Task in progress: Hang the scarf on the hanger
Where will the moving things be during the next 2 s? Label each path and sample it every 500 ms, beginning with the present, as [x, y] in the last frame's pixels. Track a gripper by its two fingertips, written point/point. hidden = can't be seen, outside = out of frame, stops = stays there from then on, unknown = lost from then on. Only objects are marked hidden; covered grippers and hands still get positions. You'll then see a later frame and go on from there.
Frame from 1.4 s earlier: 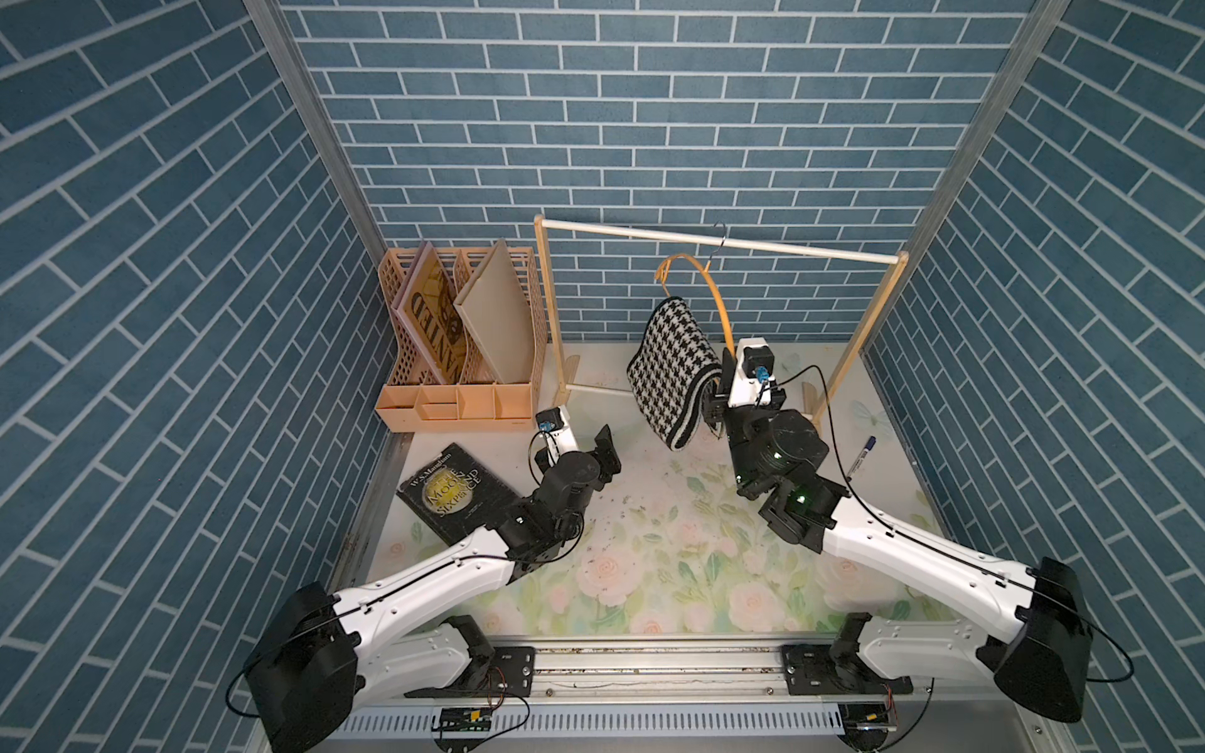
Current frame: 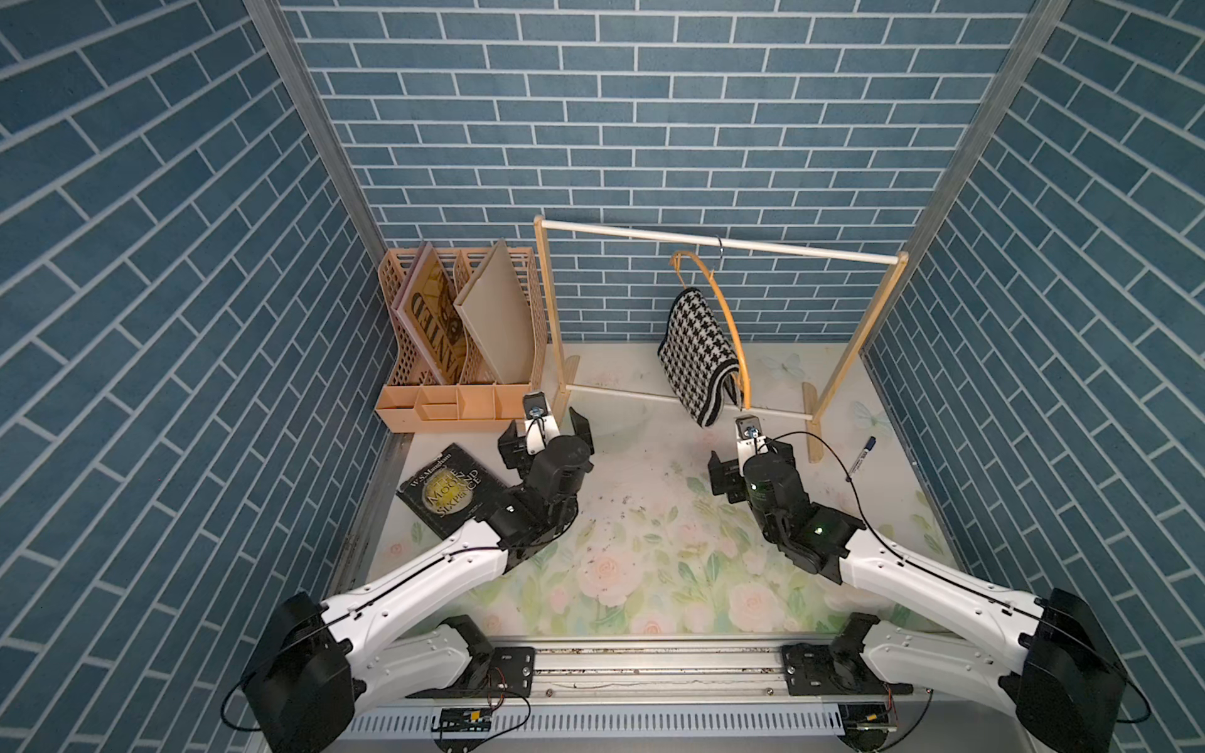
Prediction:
robot's left gripper: [516, 422]/[570, 410] [431, 459]/[483, 436] [439, 471]/[490, 454] [456, 446]/[506, 438] [459, 447]/[509, 440]
robot's right gripper: [714, 452]/[765, 440] [799, 430]/[851, 439] [807, 452]/[857, 460] [802, 444]/[851, 450] [800, 443]/[850, 448]

